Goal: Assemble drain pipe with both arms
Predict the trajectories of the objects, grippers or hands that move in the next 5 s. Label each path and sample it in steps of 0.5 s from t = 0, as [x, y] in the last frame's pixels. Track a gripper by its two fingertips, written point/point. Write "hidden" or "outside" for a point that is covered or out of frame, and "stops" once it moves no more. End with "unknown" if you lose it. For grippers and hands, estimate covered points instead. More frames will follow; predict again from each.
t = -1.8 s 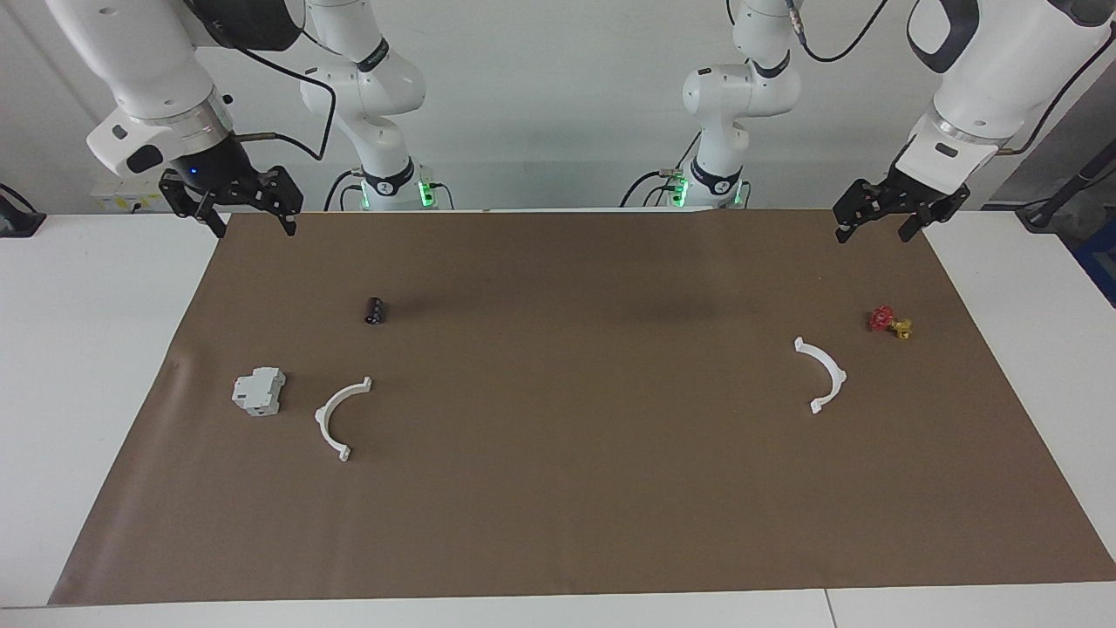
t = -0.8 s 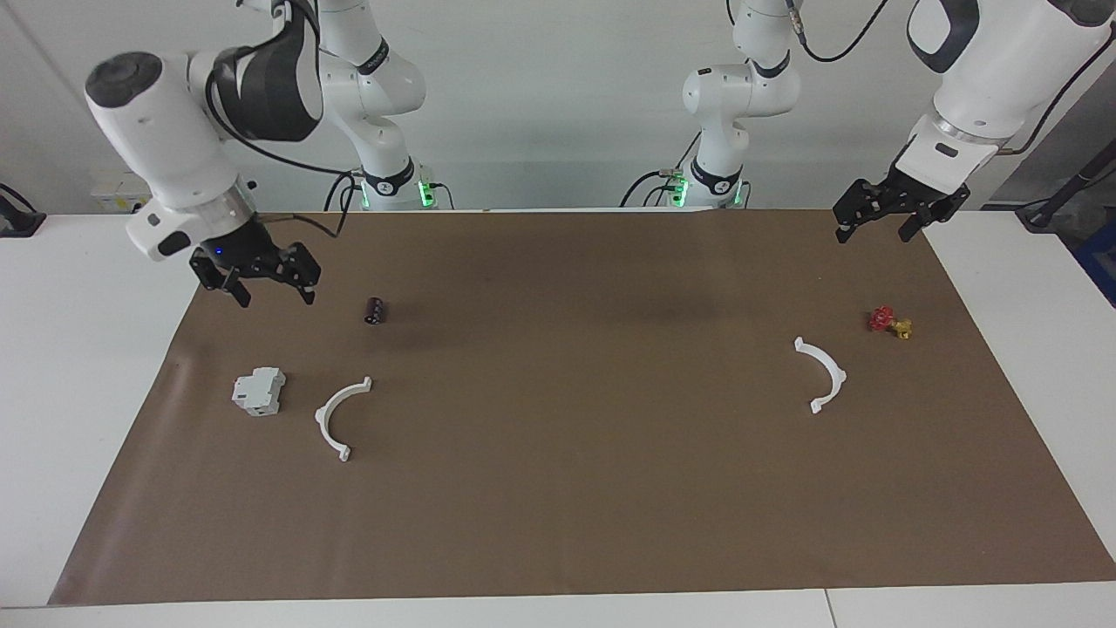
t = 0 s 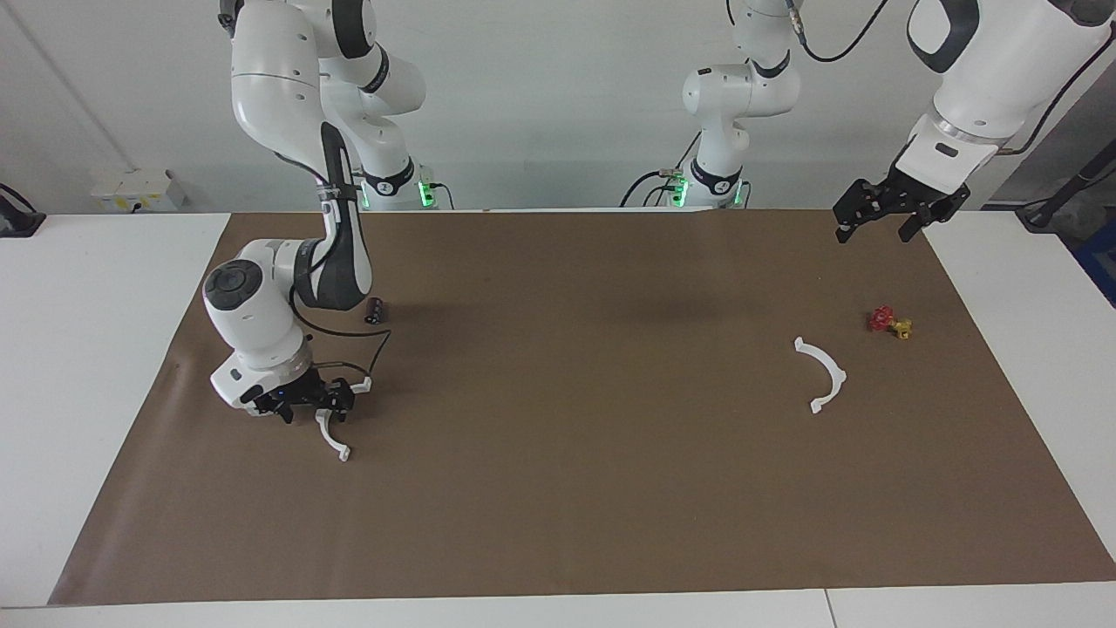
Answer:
white half-ring pipe clamp: [338, 417] [338, 417] [338, 414] [393, 402] [502, 386] [564, 373] stops
robot's left gripper: [846, 237]/[905, 234] [846, 237]/[905, 234] [847, 235]/[906, 233] [847, 235]/[906, 232] [847, 235]/[906, 232] [852, 235]/[910, 232] [852, 235]/[910, 232] [852, 235]/[910, 233] [852, 235]/[910, 233] [852, 240]/[910, 238] [862, 268]/[914, 261]
robot's right gripper: [290, 419]/[340, 418] [301, 415]/[342, 413] [317, 417]/[328, 417] [371, 399]/[382, 400] [494, 378]/[505, 380] [554, 372]/[565, 372] [557, 370]/[567, 370] [554, 371]/[565, 371] [553, 372]/[565, 372] [531, 352]/[580, 354] [374, 315]/[433, 321]

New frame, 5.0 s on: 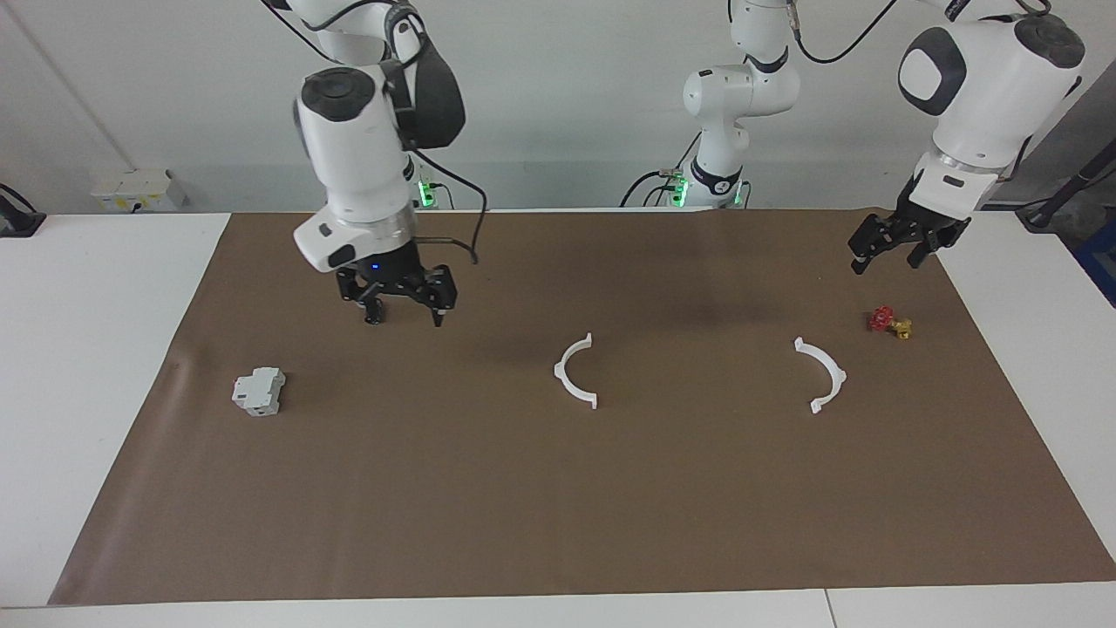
white half-ring pipe clamp: [825, 373] [825, 373] [825, 373] [825, 373] [825, 373] [825, 373] [825, 373] [819, 373] [772, 375] [682, 364] [659, 360]
robot's left gripper: [862, 268]/[915, 261] [835, 309]/[877, 295] [821, 337]/[853, 319] [802, 359]/[829, 337] [804, 359]/[831, 337] [806, 361]/[832, 340] [808, 362]/[827, 346] [817, 359]/[819, 357] [781, 363]/[782, 361] [679, 347]/[681, 344] [652, 342]/[653, 340]
robot's right gripper: [376, 316]/[435, 321] [238, 278]/[299, 285] [222, 231]/[285, 237] [237, 232]/[301, 236] [236, 232]/[299, 236] [235, 232]/[299, 236] [227, 232]/[291, 236] stops

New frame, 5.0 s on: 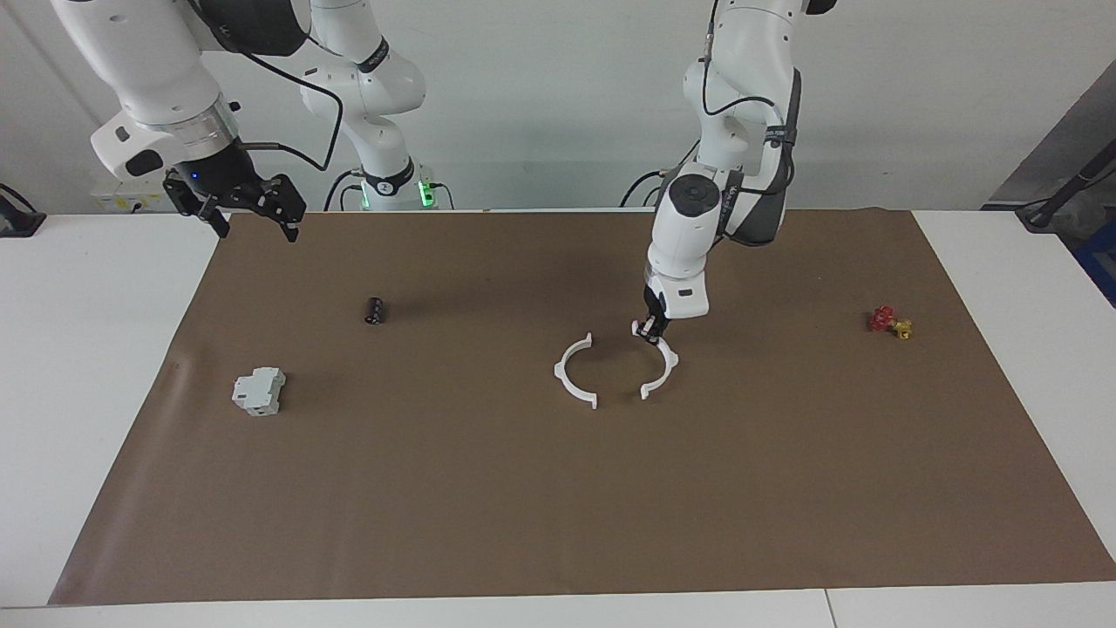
white half-ring pipe clamp: [659, 359] [628, 372] [629, 372] [627, 372] [624, 372] stops
robot's left gripper: [653, 342]/[654, 340] [622, 355]/[624, 352] [624, 356]/[625, 353] [621, 356]/[622, 353] stops

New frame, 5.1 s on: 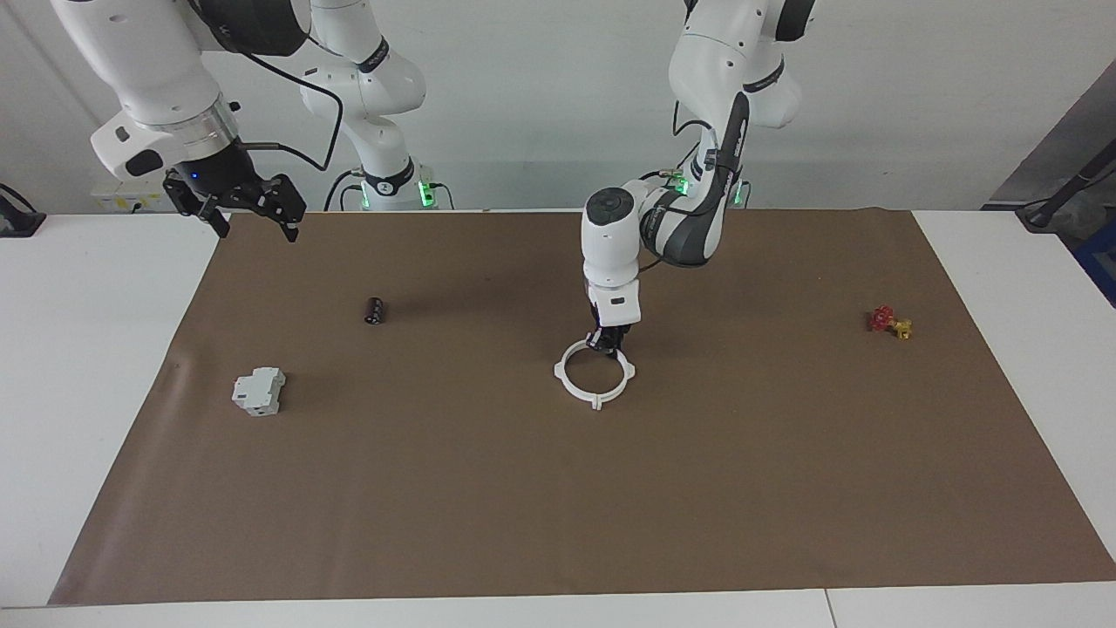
robot's left gripper: [612, 355]/[614, 353] [606, 361]/[621, 345] [601, 364]/[626, 335] [601, 365]/[627, 336] [612, 361]/[640, 330] [661, 344]/[691, 311] [713, 320]/[753, 293] [818, 264]/[870, 249] [859, 237]/[916, 230] [857, 239]/[914, 232] [865, 237]/[925, 231]

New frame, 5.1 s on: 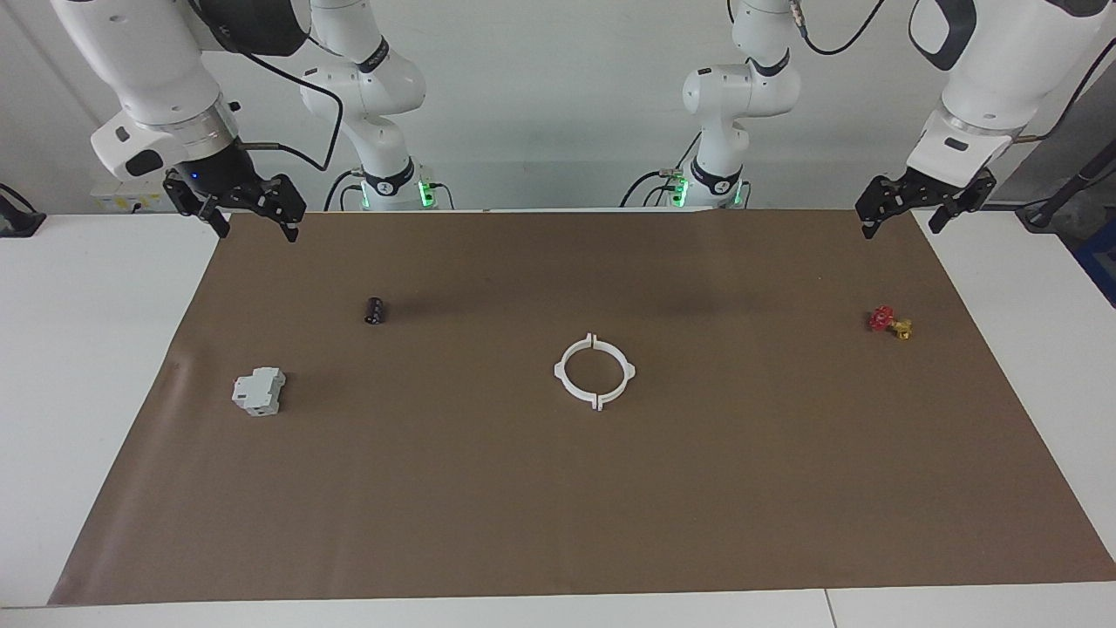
robot's left gripper: [873, 232]/[936, 226] [872, 252]/[934, 247] [870, 267]/[931, 263] [836, 270]/[894, 267] [820, 268]/[878, 265] stops

